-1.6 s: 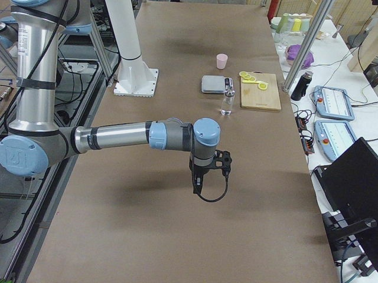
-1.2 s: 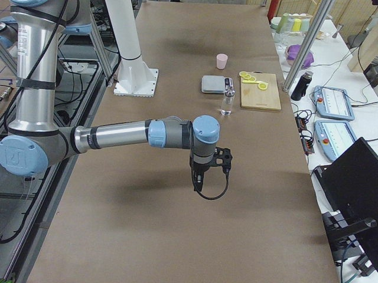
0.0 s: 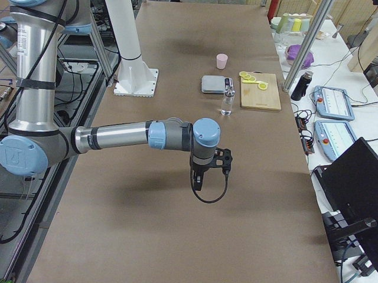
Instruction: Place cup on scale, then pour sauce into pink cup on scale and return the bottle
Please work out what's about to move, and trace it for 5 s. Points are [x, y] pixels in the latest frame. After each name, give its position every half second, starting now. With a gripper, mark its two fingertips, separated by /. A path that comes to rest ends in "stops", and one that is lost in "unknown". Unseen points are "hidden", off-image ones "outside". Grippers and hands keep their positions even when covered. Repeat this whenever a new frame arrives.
pink cup: [221, 61] [221, 61] [221, 61] [221, 61] [221, 61] [222, 60] [223, 58] [224, 57] [229, 59] [227, 69] [223, 75]
robot's left gripper: outside outside outside [223, 16]/[226, 21] [222, 40]/[225, 46] [221, 52]/[224, 57] [220, 56]/[221, 59] [221, 57]/[221, 57] [226, 54]/[226, 54] [226, 67]/[226, 67] [220, 72]/[220, 72]
robot's right gripper: [198, 166]/[197, 187] [200, 164]/[199, 184] [207, 157]/[207, 177] [206, 154]/[207, 173] [207, 151]/[208, 171] [209, 149]/[210, 169] [209, 148]/[210, 168] [209, 145]/[210, 165] [210, 144]/[211, 164] [211, 142]/[213, 162] [213, 139]/[216, 158]

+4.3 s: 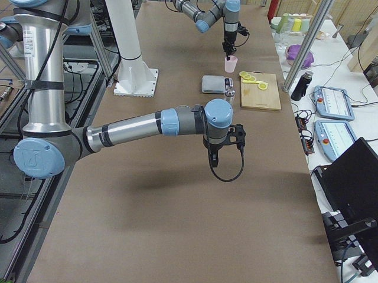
pink cup: [230, 64] [224, 74] [221, 75] [220, 76] [218, 77] hidden hidden [217, 77] stops
robot's left gripper: [227, 61]/[228, 61] [222, 71]/[222, 71] [218, 71]/[218, 72] [215, 73]/[215, 74] [211, 67]/[216, 72] [219, 48]/[225, 54] [226, 38]/[231, 44] [227, 34]/[231, 40] stops
robot's right gripper: [211, 143]/[212, 163] [212, 141]/[214, 161] [214, 138]/[217, 158] [214, 138]/[217, 157] [215, 134]/[219, 154] [214, 118]/[221, 135] [217, 95]/[222, 110] [214, 88]/[216, 101] [207, 90]/[209, 101] [210, 94]/[213, 105] [214, 96]/[219, 106]

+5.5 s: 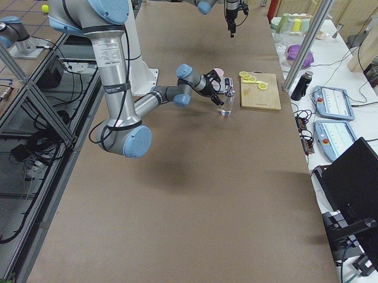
clear glass sauce bottle: [227, 101] [227, 101] [227, 101] [227, 101] [227, 101] [227, 101] [228, 98] [231, 93] [231, 89] [229, 85] [227, 83]
robot's left gripper: [228, 32]/[231, 39] [228, 32]/[231, 39] [228, 32]/[231, 39] [228, 32]/[231, 39] [228, 32]/[231, 39] [228, 32]/[231, 39] [228, 32]/[231, 39] [228, 32]/[231, 39] [230, 29]/[232, 36] [231, 23]/[232, 30] [230, 23]/[231, 30]
robot's right gripper: [218, 95]/[223, 104] [220, 97]/[226, 106] [222, 97]/[227, 106] [222, 100]/[228, 110] [222, 100]/[229, 109] [223, 98]/[230, 108] [227, 98]/[231, 105] [233, 95]/[238, 101] [229, 90]/[234, 93] [225, 85]/[230, 84] [225, 87]/[230, 82]

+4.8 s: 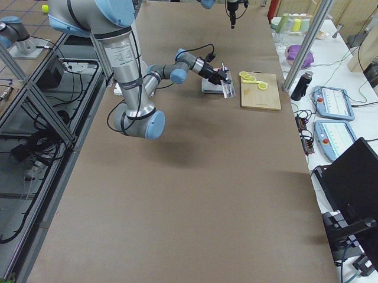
clear glass sauce bottle: [227, 83] [227, 83] [227, 83] [227, 81] [227, 79] [229, 77] [230, 82] [229, 93] [228, 101] [227, 105] [225, 105]
robot's right gripper: [226, 86]/[230, 83] [226, 86]/[230, 80] [227, 86]/[230, 79] [226, 84]/[228, 76] [226, 82]/[228, 74] [228, 81]/[231, 75] [228, 83]/[232, 81] [228, 93]/[231, 96] [229, 101]/[231, 107] [226, 104]/[228, 111] [224, 106]/[227, 113]

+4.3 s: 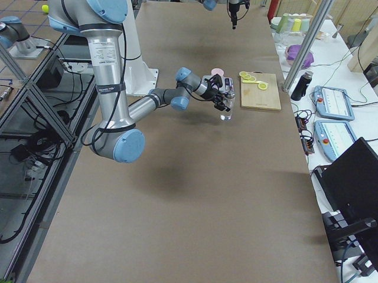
clear glass sauce bottle: [227, 105] [226, 105] [224, 105] [222, 106] [222, 106] [223, 109] [223, 112] stops
robot's right gripper: [228, 103]/[229, 110] [225, 105]/[228, 112] [223, 105]/[227, 112] [221, 103]/[225, 110] [221, 104]/[225, 112] [223, 108]/[226, 116] [223, 110]/[226, 117] [222, 110]/[226, 118] [222, 111]/[225, 118] [221, 108]/[225, 119] [216, 106]/[221, 117]

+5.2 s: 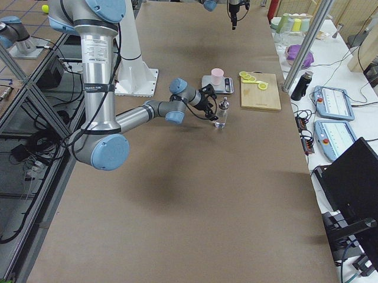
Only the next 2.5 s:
robot's left gripper: [231, 24]/[232, 31] [231, 23]/[232, 31] [232, 22]/[234, 29] [237, 8]/[238, 15] outside outside
robot's right gripper: [211, 108]/[216, 119] [205, 102]/[209, 114] [216, 105]/[220, 118] [224, 125]/[229, 140] [218, 159]/[220, 178] [214, 174]/[213, 195]

